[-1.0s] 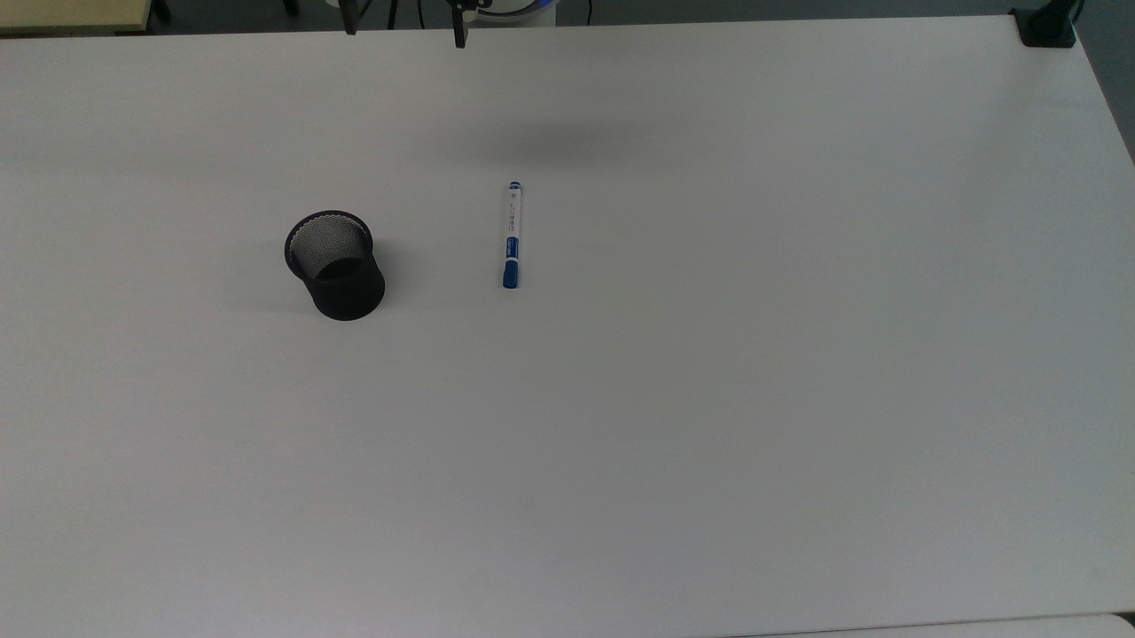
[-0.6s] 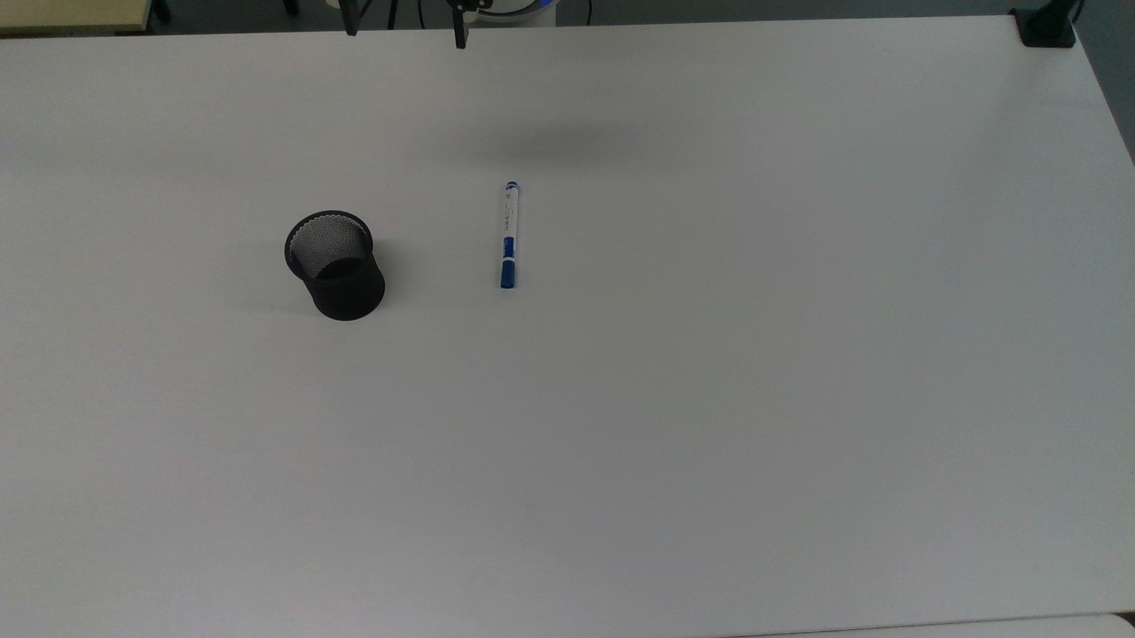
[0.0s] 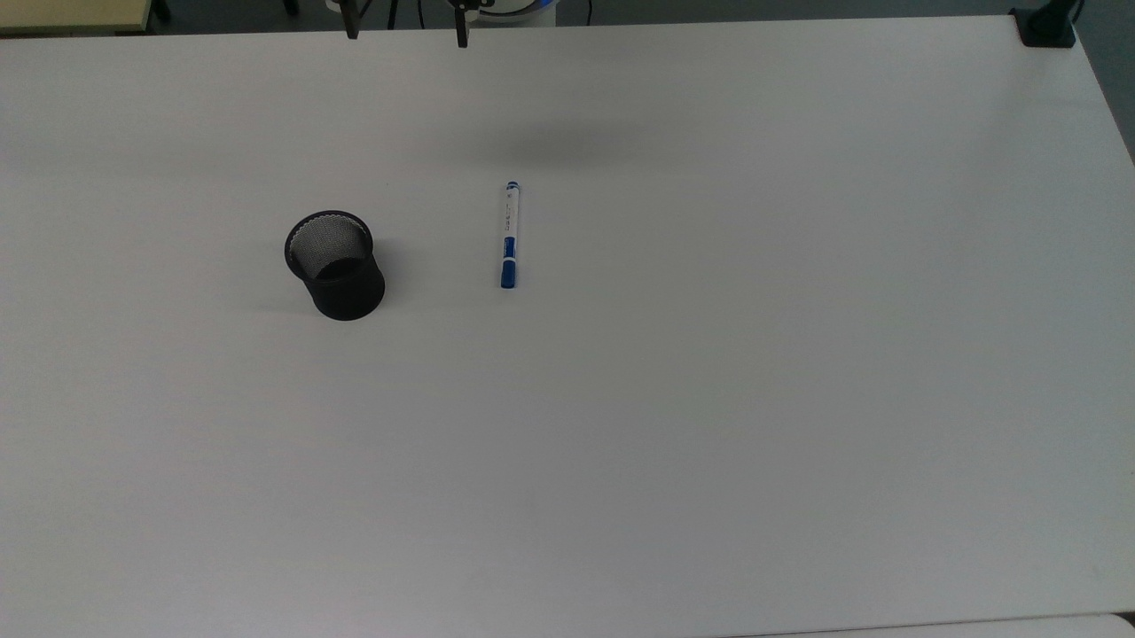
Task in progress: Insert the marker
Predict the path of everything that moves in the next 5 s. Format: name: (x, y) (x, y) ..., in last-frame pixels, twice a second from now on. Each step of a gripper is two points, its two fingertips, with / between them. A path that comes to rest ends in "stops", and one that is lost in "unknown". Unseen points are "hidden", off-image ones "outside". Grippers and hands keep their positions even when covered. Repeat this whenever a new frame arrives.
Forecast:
blue and white marker: (511, 236) (511, 236) (511, 236) (511, 236) (511, 236) (511, 236) (507, 236) (483, 237) (388, 202) (325, 214) (296, 221)
gripper: (359, 35)/(458, 41) (397, 80)/(490, 71) (443, 163)/(526, 163) (461, 234)/(535, 232) (482, 273)/(532, 274) (491, 277)/(530, 278) (502, 281)/(516, 281) (474, 275)/(489, 276) (368, 199)/(385, 201) (288, 231)/(306, 234) (266, 236)/(283, 240)

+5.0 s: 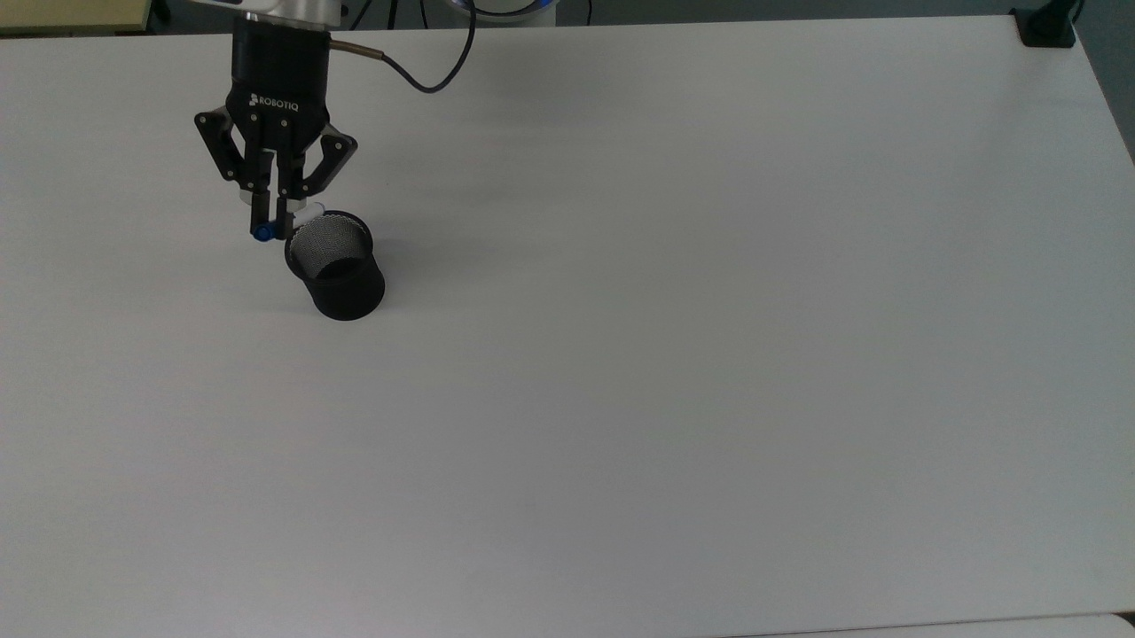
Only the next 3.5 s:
blue and white marker: (294, 218) (306, 244) (328, 250) stops
black mesh pen holder: (335, 264) (335, 264) (334, 249) (332, 241) stops
gripper: (264, 233)/(282, 237) (276, 264)/(293, 268) (301, 268)/(318, 270) (307, 266)/(326, 268) (274, 252)/(339, 260) (238, 168)/(331, 184) (286, 20)/(382, 32) (334, 18)/(430, 26)

